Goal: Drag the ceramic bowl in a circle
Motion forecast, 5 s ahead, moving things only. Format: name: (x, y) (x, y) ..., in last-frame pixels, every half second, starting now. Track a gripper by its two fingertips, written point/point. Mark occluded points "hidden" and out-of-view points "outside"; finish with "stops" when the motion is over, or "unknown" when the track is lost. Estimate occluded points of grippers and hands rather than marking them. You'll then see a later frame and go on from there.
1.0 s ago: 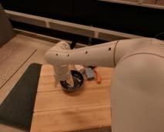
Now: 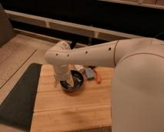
black ceramic bowl: (72, 81) (72, 81) (72, 81) (72, 81) (72, 81) (72, 81) (72, 81) (72, 81) (72, 81) (70, 81) (66, 83)
robot's right gripper: (57, 87)/(73, 85) (57, 87)/(73, 85) (57, 87)/(73, 85) (63, 76)/(78, 73) (65, 70)/(80, 66) (78, 73)/(92, 71) (79, 74)/(91, 73) (78, 76)/(91, 75) (75, 81)/(88, 79) (76, 83)/(83, 82) (77, 83)/(78, 82)

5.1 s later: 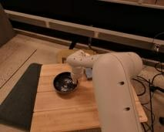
black ceramic bowl: (65, 83) (72, 83) (77, 81) (74, 78) (67, 81) (71, 85) (77, 82) (73, 80) (70, 80) (75, 84) hidden
robot's right gripper: (77, 83)/(77, 83) (82, 85)/(83, 85) (89, 81)/(90, 81) (84, 78)/(85, 78) (76, 83)/(77, 82) (83, 85)/(84, 85) (89, 81)/(90, 81) (86, 76)/(87, 76) (79, 78)/(80, 77) (87, 81)/(88, 80) (86, 77)/(89, 76)

